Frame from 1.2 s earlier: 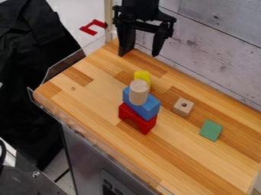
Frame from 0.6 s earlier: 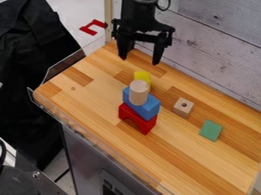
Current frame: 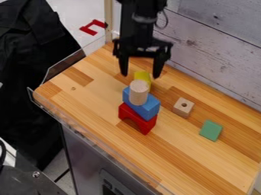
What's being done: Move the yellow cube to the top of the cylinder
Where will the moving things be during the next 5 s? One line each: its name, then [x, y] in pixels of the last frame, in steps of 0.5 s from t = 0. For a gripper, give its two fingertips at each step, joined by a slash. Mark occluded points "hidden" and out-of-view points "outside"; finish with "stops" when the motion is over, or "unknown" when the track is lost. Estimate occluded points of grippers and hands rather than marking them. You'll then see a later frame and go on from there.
yellow cube: [142, 81] [141, 81] [139, 82] [134, 71] [129, 60] [124, 49] [128, 55] [133, 64] [136, 70] [139, 76] [140, 77]
black robot gripper: [124, 76]/[156, 78] [124, 87]/[152, 89] [127, 90]/[149, 91] [121, 79]/[145, 81] [116, 69]/[140, 71] [110, 59]/[135, 61] [114, 64]/[138, 68] [119, 73]/[143, 77] [121, 78]/[146, 84] [123, 84]/[148, 90] [121, 70]/[151, 76]

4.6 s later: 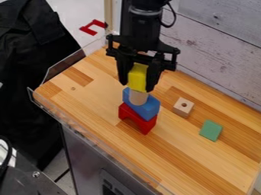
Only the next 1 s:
black robot gripper: [124, 85]/[149, 91] [121, 67]/[152, 73] [117, 48]/[155, 54]

